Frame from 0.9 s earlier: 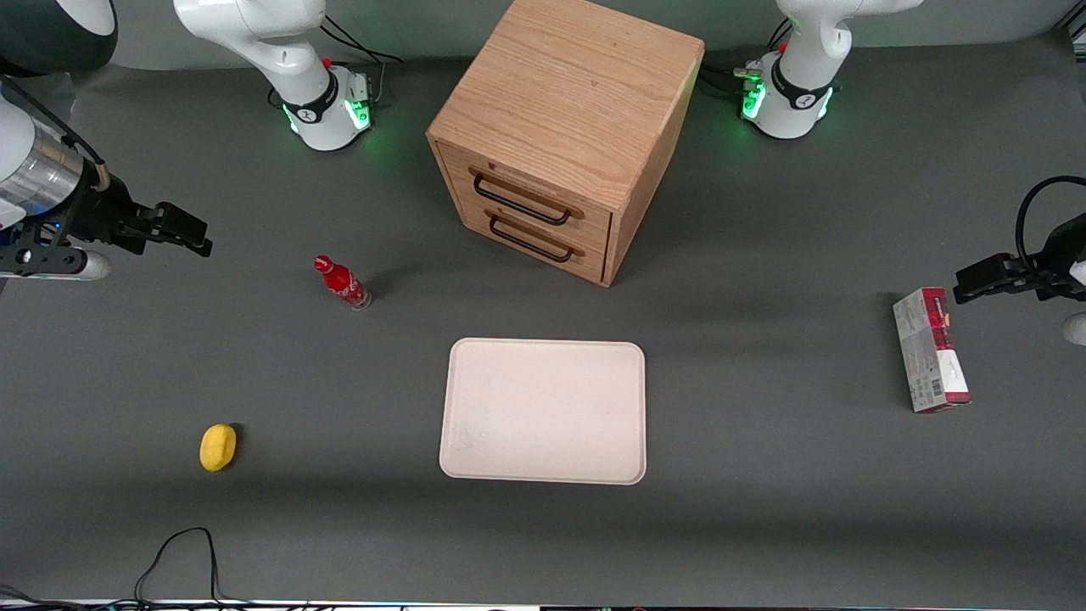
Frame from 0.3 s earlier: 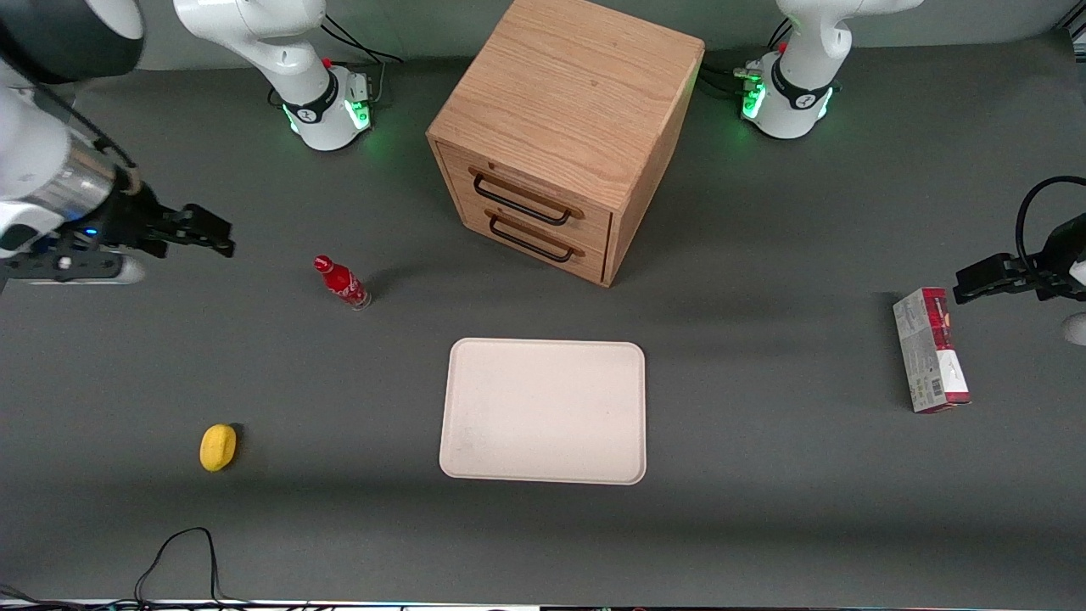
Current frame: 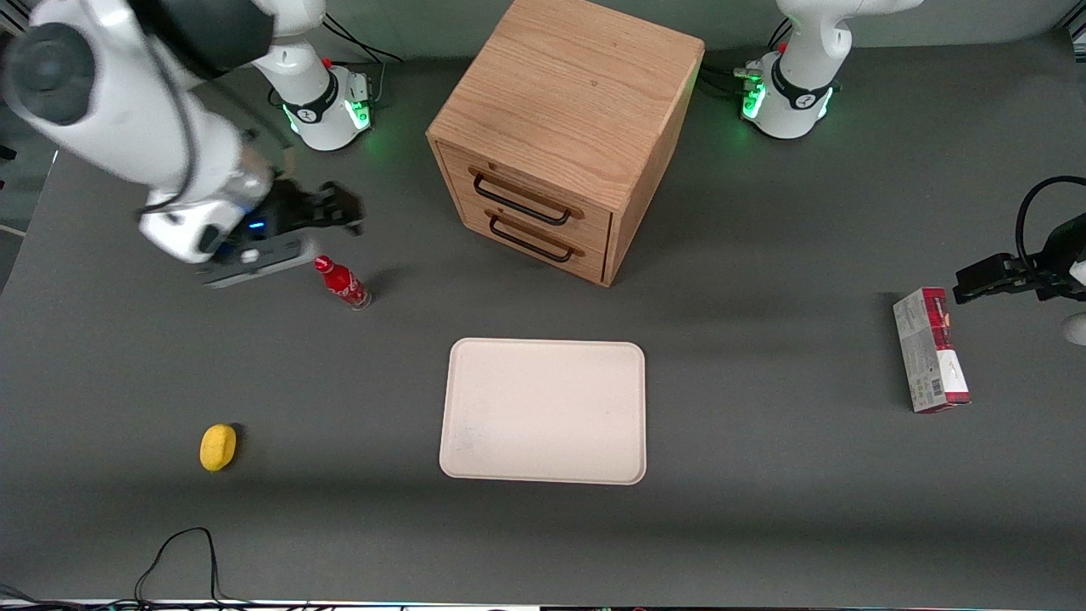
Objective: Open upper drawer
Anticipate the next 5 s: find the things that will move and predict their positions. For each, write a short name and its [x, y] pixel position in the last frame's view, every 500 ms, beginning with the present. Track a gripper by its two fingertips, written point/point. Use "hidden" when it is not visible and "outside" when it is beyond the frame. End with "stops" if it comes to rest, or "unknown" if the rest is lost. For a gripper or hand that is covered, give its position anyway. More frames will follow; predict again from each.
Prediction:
upper wooden drawer: [551, 139] [551, 139] [551, 139] [551, 139] [551, 139] [551, 139] [551, 139] [537, 166] [514, 210] [497, 242] [490, 253]
gripper: [294, 248]/[354, 231] [461, 203]/[509, 164] [493, 213]/[529, 168] [493, 220]/[525, 174] [481, 240]/[511, 195] [489, 245]/[519, 201] [495, 249]/[524, 206] [485, 276]/[515, 232] [452, 329]/[487, 287] [412, 369]/[450, 327] [390, 382]/[431, 341]

